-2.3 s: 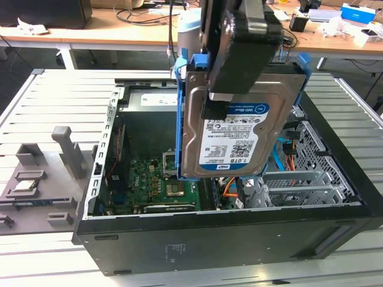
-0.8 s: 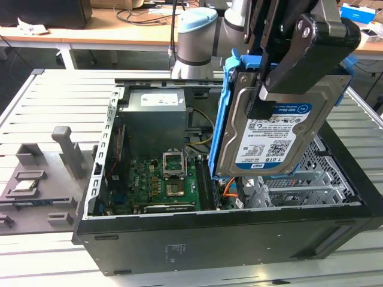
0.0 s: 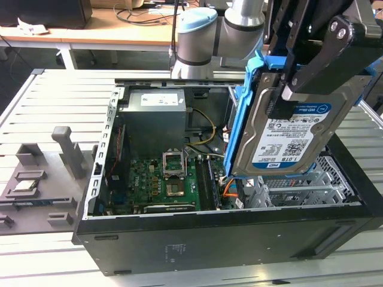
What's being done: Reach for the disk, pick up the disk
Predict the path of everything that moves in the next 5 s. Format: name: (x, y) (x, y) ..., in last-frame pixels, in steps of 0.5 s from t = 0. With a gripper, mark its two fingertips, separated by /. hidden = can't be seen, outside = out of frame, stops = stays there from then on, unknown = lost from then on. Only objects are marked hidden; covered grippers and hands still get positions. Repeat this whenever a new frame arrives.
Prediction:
hard disk in blue caddy: (296, 118) (316, 118) (327, 118) (337, 118) (347, 118) (356, 119) (365, 119) (374, 120) (382, 121) (382, 123) (382, 125)
black two-finger gripper: (279, 117)/(275, 103) (303, 117)/(296, 103) (315, 117)/(309, 103) (327, 116)/(319, 103) (333, 116)/(326, 103) outside outside outside outside outside (382, 124)/(375, 111)

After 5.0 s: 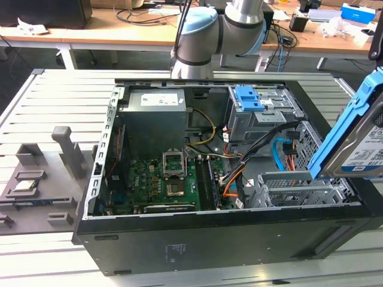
hard disk in blue caddy: (382, 125) (382, 127) (382, 129) (380, 131) (378, 133) (376, 135) (374, 137) (371, 136) (368, 135) (360, 134) (349, 134)
black two-finger gripper: (382, 124)/(375, 111) (382, 127)/(373, 114) (381, 130)/(371, 116) (379, 132)/(369, 119) (376, 134)/(367, 121) (374, 137)/(365, 124) (372, 138)/(363, 125) (369, 137)/(360, 124) (366, 135)/(357, 123) (358, 134)/(349, 122) (346, 134)/(338, 122)

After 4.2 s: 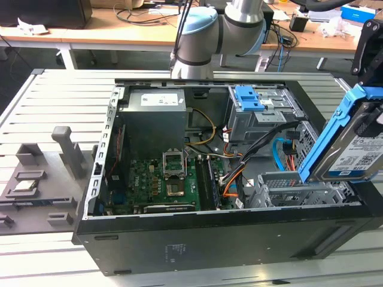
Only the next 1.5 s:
hard disk in blue caddy: (367, 135) (356, 134) (344, 134) (333, 134)
black two-finger gripper: (365, 135)/(356, 122) (353, 134)/(345, 122) (341, 134)/(334, 122) (329, 134)/(322, 121)

